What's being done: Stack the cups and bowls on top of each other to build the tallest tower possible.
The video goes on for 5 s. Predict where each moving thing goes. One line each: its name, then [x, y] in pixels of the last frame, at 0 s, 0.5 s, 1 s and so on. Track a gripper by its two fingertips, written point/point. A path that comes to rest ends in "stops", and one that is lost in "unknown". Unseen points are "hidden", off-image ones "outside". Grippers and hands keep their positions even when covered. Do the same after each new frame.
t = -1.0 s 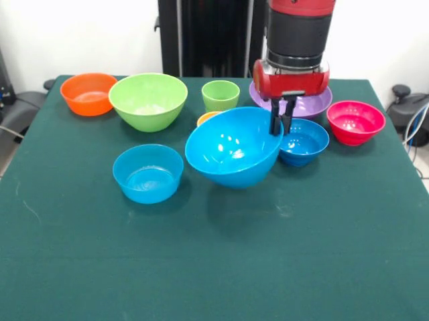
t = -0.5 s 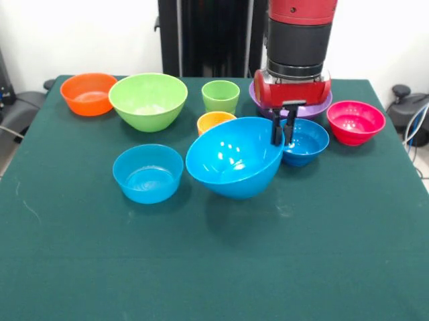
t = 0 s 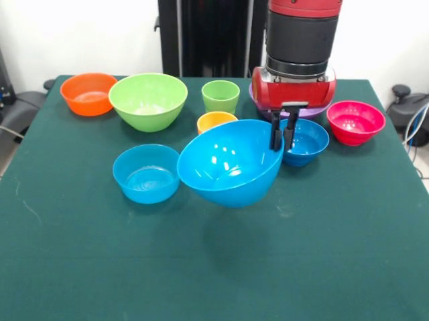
large blue bowl: [231, 163] [222, 162] [210, 164] [211, 173] [220, 186] [243, 209] stops
gripper: [285, 150]/[285, 150] [279, 150]/[279, 150] [268, 151]/[268, 151] [267, 161]/[267, 161] [270, 173]/[270, 173] [294, 175]/[266, 176] [300, 173]/[271, 174] [301, 141]/[272, 141] [298, 121]/[269, 121] [288, 122]/[261, 122] [272, 128]/[245, 128]

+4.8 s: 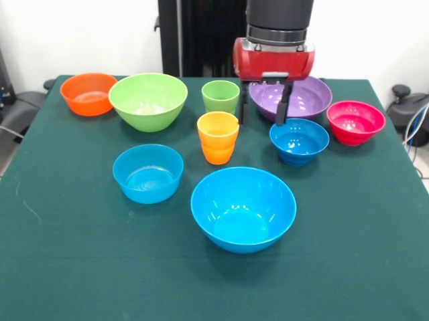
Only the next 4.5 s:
orange cup: [218, 137] [218, 137] [218, 137] [218, 137] [218, 137] [218, 137] [218, 137] [218, 137] [217, 131] [217, 127]
gripper: [279, 125]/[252, 125] [257, 132]/[231, 132] [233, 137]/[208, 137] [231, 133]/[208, 134] [237, 126]/[214, 127] [241, 130]/[219, 131] [245, 138]/[224, 139] [249, 132]/[228, 134] [243, 126]/[240, 127] [237, 123]/[237, 123]

